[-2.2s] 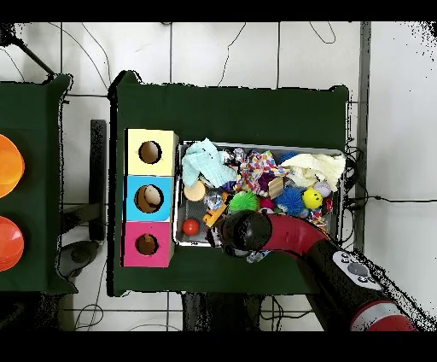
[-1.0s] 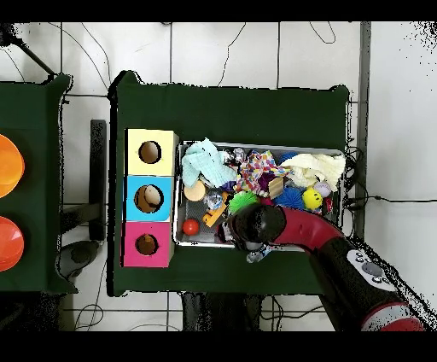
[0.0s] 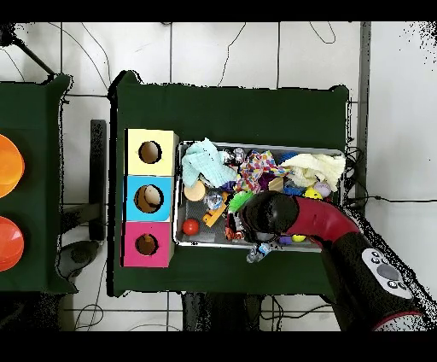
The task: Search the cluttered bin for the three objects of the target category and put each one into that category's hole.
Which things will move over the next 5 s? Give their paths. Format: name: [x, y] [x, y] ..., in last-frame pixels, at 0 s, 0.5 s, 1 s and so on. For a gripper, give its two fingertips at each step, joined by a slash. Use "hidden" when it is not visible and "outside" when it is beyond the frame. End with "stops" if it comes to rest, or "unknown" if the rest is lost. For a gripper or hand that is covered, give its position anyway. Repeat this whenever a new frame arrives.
gripper: [234, 225]/[246, 222] [237, 221]/[249, 218] [236, 222]/[249, 219] [234, 227]/[246, 224] [233, 226]/[245, 222] [233, 216]/[245, 213] [235, 209]/[247, 205] [233, 207]/[245, 204] [233, 206]/[245, 203] [232, 196]/[244, 193] [226, 188]/[238, 184]

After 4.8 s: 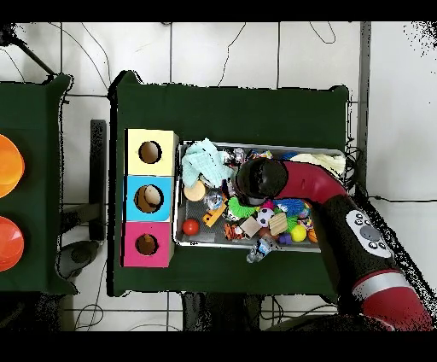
gripper: [228, 189]/[240, 186] [225, 186]/[236, 182] [239, 189]/[251, 185] [246, 194]/[259, 191] [246, 196]/[259, 193] [243, 196]/[256, 192] [238, 190]/[250, 187] [235, 188]/[247, 184] [238, 197]/[250, 193] [240, 210]/[252, 206] [236, 218]/[248, 214]

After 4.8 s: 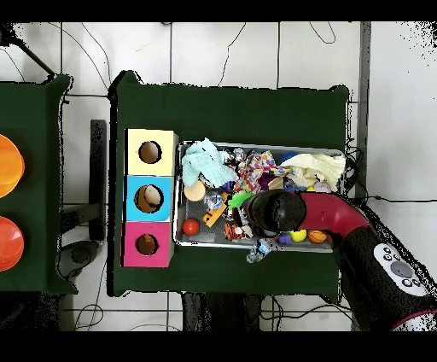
gripper: [237, 215]/[249, 211] [234, 221]/[246, 216] [230, 226]/[242, 221] [229, 227]/[241, 222] [229, 227]/[241, 222] [229, 227]/[241, 222] [230, 226]/[242, 221] [231, 226]/[243, 220] [232, 225]/[244, 220] [232, 226]/[244, 221] [229, 227]/[240, 221]

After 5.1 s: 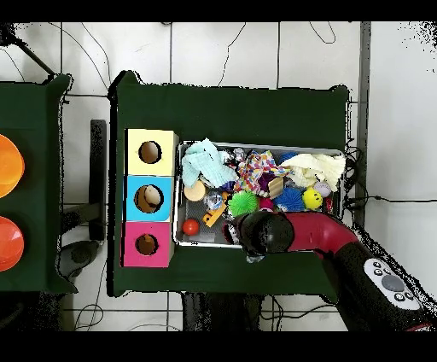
gripper: [230, 230]/[241, 224] [235, 239]/[247, 234] [235, 244]/[246, 238] [225, 246]/[236, 241] [221, 248]/[233, 242] [221, 248]/[233, 242] [224, 247]/[236, 241] [232, 248]/[244, 243] [235, 256]/[247, 251] [225, 255]/[237, 250] [218, 251]/[229, 245]

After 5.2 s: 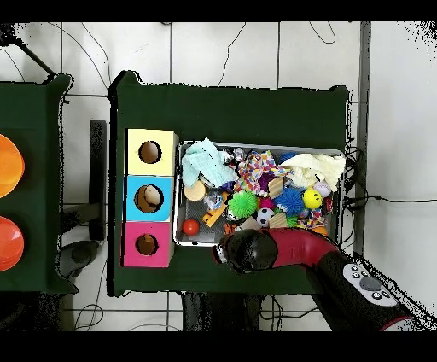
gripper: [218, 250]/[229, 245] [218, 250]/[229, 245] [218, 250]/[229, 245] [219, 250]/[230, 244] [219, 249]/[230, 243] [223, 246]/[234, 240] [229, 240]/[241, 234] [232, 237]/[244, 231] [232, 236]/[244, 230] [233, 236]/[245, 231] [239, 239]/[251, 234]

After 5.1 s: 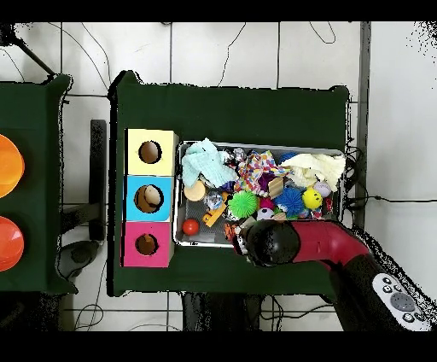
gripper: [241, 242]/[253, 236] [244, 252]/[256, 247] [243, 257]/[255, 252] [237, 258]/[249, 252] [230, 255]/[242, 249] [228, 251]/[240, 245] [232, 244]/[244, 238] [233, 237]/[244, 232] [232, 235]/[244, 230] [232, 234]/[243, 229] [227, 236]/[239, 230]

